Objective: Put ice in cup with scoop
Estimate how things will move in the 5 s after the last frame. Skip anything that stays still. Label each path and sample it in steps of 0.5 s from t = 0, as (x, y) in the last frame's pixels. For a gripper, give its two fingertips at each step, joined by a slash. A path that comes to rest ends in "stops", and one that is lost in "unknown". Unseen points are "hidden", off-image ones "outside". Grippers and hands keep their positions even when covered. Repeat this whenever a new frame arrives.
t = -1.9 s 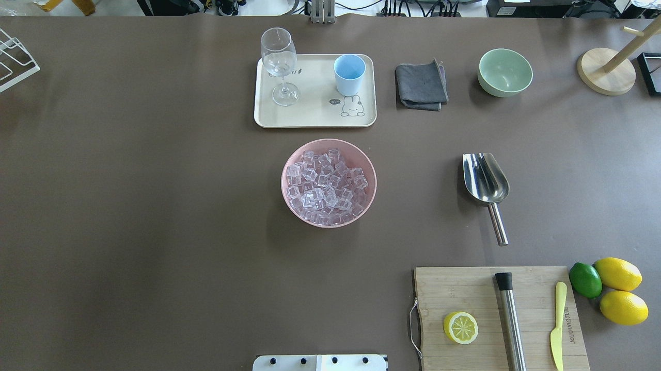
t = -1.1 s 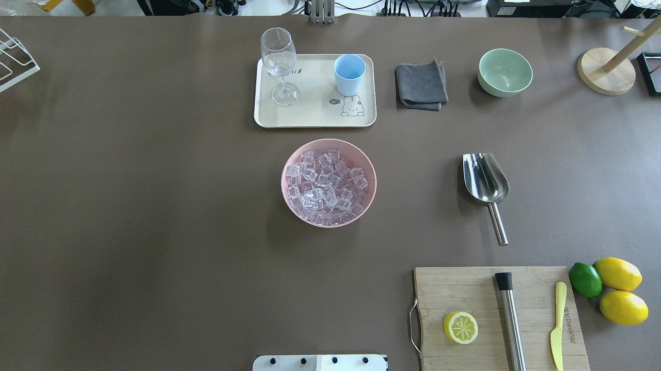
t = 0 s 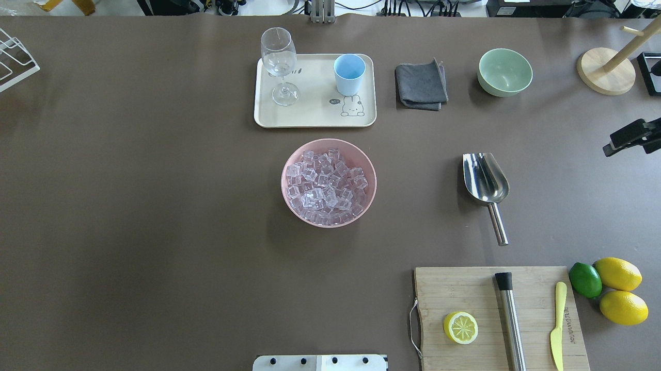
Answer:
metal ice scoop: (487, 189) (487, 189) (487, 189) (487, 189) (487, 189) (491, 184) (486, 174) (475, 159) (467, 153) (463, 161) (437, 160)
left gripper: outside outside (56, 120)/(64, 150) (116, 143)/(126, 174) (211, 188)/(218, 225) (238, 175)/(243, 218) (248, 170)/(251, 213) (262, 168)/(266, 208) (272, 167)/(276, 206) (277, 167)/(281, 206) (284, 173)/(287, 213)
right gripper: (604, 153)/(647, 150) (548, 180)/(589, 182) (492, 207)/(532, 213) (481, 223)/(520, 229) (489, 226)/(505, 225) (491, 221)/(503, 219) (499, 210)/(509, 206) (512, 188)/(518, 180) (520, 174)/(524, 165) (522, 168)/(522, 158) (493, 160)/(492, 150)

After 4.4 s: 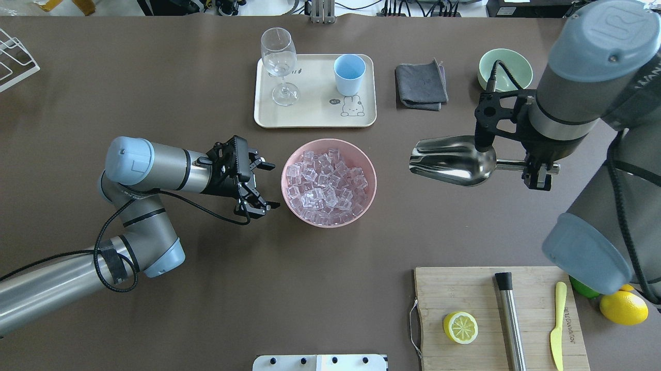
metal ice scoop: (466, 162) (441, 159) (409, 166) (400, 167) (393, 168) (388, 169) (382, 170) (373, 171) (361, 171) (349, 173) (345, 173)
left gripper: (276, 166)/(280, 205) (284, 173)/(287, 212) stops
right gripper: (525, 170)/(525, 160) (499, 160)/(497, 150) (459, 162)/(457, 152) (450, 164)/(447, 154) (441, 166)/(439, 156) (436, 167)/(434, 157) (430, 168)/(428, 158) (420, 168)/(418, 158) (408, 168)/(406, 157) (395, 172)/(393, 161) (391, 174)/(390, 163)

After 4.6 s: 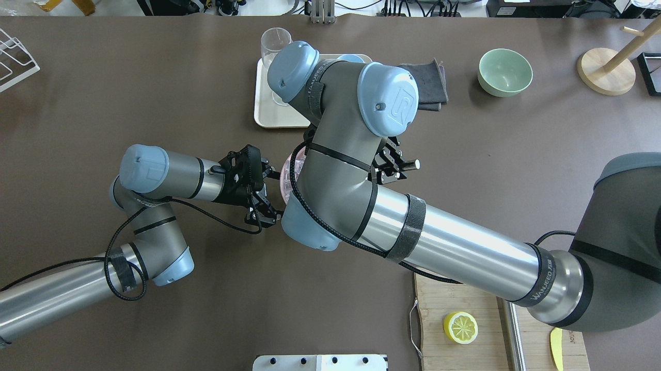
metal ice scoop: (347, 173) (345, 173) (342, 173) (341, 174) (340, 174) (339, 174) (338, 176) (338, 177) (340, 167) (342, 156) (344, 145)
small cluster of clear ice cubes: hidden hidden hidden (309, 173) (309, 173) (308, 172) (307, 172) (307, 171) (309, 157) (311, 144) (314, 129)
right gripper: (393, 172)/(391, 162) (391, 174)/(390, 164) (388, 176)/(388, 166) (386, 178)/(387, 168) (386, 180)/(387, 170) (384, 182)/(385, 172) (381, 187)/(383, 176) (378, 190)/(381, 179) (382, 186)/(385, 176) (385, 182)/(390, 173) (389, 177)/(394, 169)

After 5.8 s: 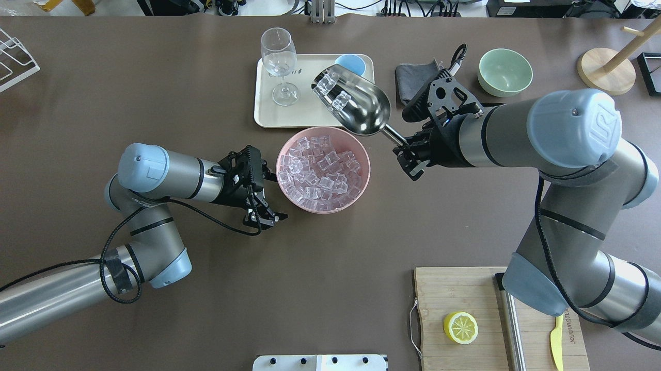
metal ice scoop: (358, 106) (377, 85) (395, 87) (400, 86) (394, 79) (389, 72) (381, 74) (383, 72) (414, 60) (527, 57) (589, 98)
small cluster of clear ice cubes: (333, 91) (381, 97) (395, 97) (395, 92) (382, 81) (366, 69) (348, 67) hidden hidden hidden hidden
left gripper: (283, 178)/(287, 216) (262, 179)/(267, 218) (241, 176)/(249, 213) (200, 161)/(210, 195) (164, 149)/(174, 182) (133, 140)/(144, 171) (85, 126)/(96, 156) (66, 118)/(76, 148) outside outside outside
right gripper: (403, 149)/(409, 141) (415, 128)/(422, 121) (425, 124)/(433, 117) (426, 114)/(433, 107) (421, 102)/(427, 95) (416, 91)/(422, 83) (407, 88)/(412, 79) (409, 83)/(414, 75) (441, 71)/(445, 62) (557, 77)/(563, 69) (616, 125)/(624, 118)

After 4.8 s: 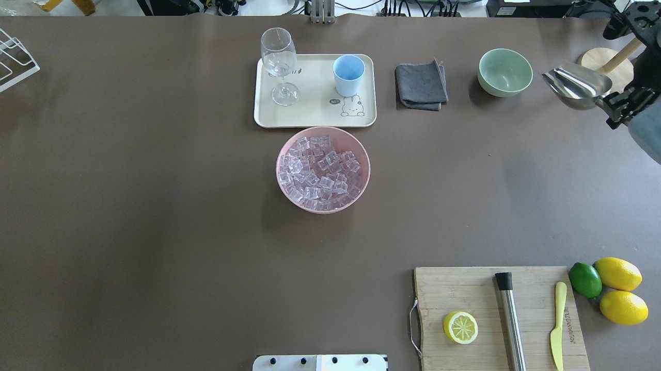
metal ice scoop: (584, 90) (594, 114) (581, 132) (573, 155) (566, 178) (562, 183) stops
right gripper: (612, 114)/(620, 107) (617, 143)/(626, 137) (598, 160)/(607, 154) (589, 184)/(599, 179) (581, 208)/(591, 204) (572, 218)/(583, 215) (560, 218)/(583, 216) (548, 208)/(590, 208) (580, 158)/(625, 161) outside outside

